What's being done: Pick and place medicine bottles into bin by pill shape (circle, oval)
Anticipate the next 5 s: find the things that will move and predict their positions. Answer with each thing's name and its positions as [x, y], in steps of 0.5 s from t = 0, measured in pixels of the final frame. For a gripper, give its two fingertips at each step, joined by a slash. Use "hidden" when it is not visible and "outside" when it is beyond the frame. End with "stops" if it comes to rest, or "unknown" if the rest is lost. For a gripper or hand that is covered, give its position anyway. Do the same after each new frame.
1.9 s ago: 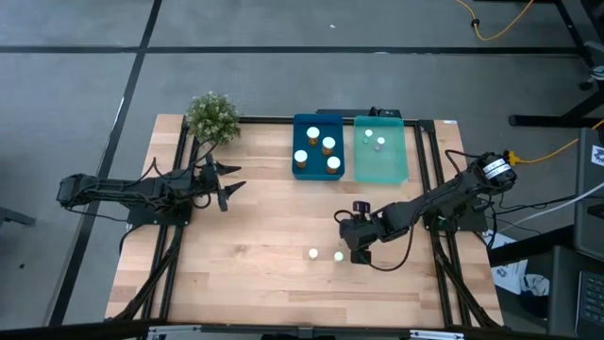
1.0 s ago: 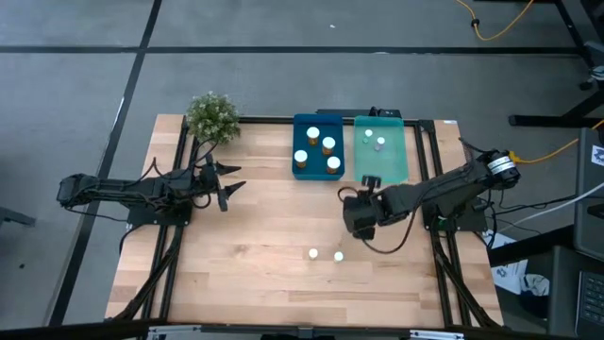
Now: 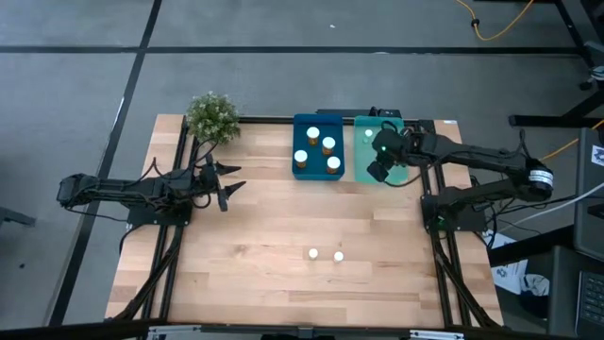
robot's right gripper: [380, 155]/[384, 150] [372, 158]/[376, 153] [374, 160]/[378, 155] [369, 159]/[373, 155] [368, 160]/[373, 154] [365, 157]/[371, 150] [353, 159]/[359, 152] [343, 199]/[345, 190] [351, 236]/[349, 225] [354, 257]/[351, 247] [344, 262]/[340, 251]

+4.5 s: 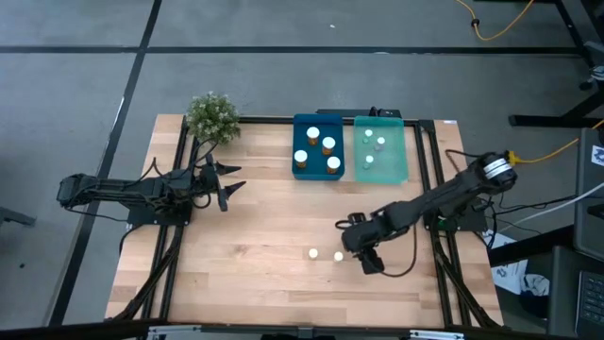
small white-capped bottle: [338, 257] [338, 257] [337, 257] [337, 257] [352, 207] [364, 177] [373, 161] [381, 149] [379, 151] [377, 150] hidden
robot's right gripper: [354, 257]/[351, 247] [344, 262]/[340, 251] [339, 263]/[334, 253] [337, 260]/[334, 254] [348, 226]/[346, 220] [370, 156]/[373, 150] [383, 152]/[387, 148] [380, 152]/[384, 148] [375, 155]/[379, 151] stops

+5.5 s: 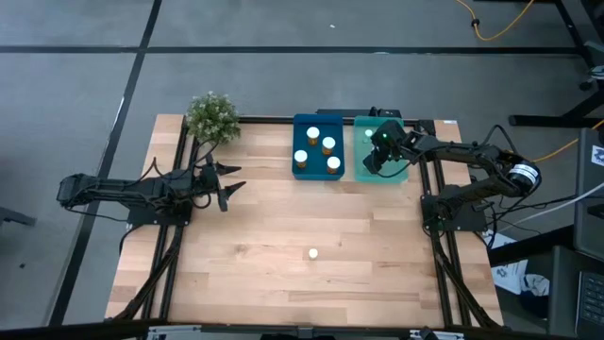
robot's right gripper: [372, 153]/[377, 149] [371, 154]/[378, 148] [373, 155]/[379, 149] [374, 148]/[381, 143] [361, 170]/[364, 163] [348, 223]/[345, 213] [345, 247]/[340, 236] [338, 244]/[334, 229] [333, 257]/[327, 242] [320, 260]/[313, 245] [315, 262]/[307, 248]

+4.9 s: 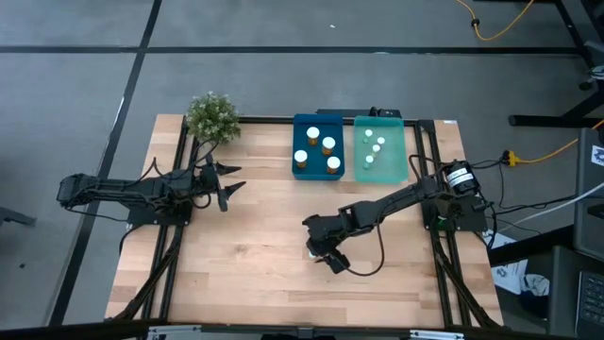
small white-capped bottle: [312, 254] [312, 254] hidden hidden hidden hidden [388, 156] [383, 158] [383, 158] [383, 158] hidden
robot's right gripper: [316, 262]/[308, 248] [314, 260]/[308, 250] [317, 246]/[314, 239] [339, 195]/[339, 187] [380, 160]/[385, 154] [382, 157]/[387, 153] [384, 158]/[389, 154] [379, 159]/[384, 156] [379, 160]/[385, 156] [377, 156]/[387, 149] [377, 156]/[387, 148]

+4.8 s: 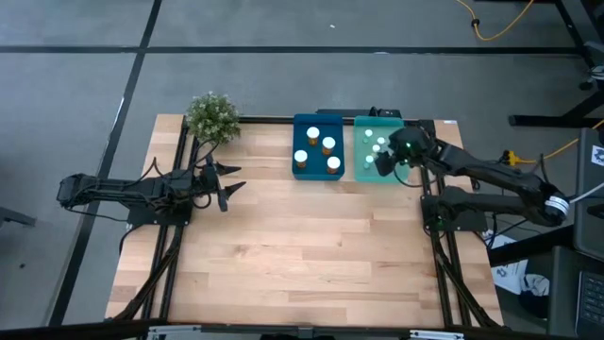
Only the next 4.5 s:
robot's right gripper: [378, 154]/[388, 147] [375, 163]/[383, 154] [366, 191]/[369, 178] [372, 198]/[372, 184] [374, 196]/[376, 183] [374, 191]/[377, 177] stops

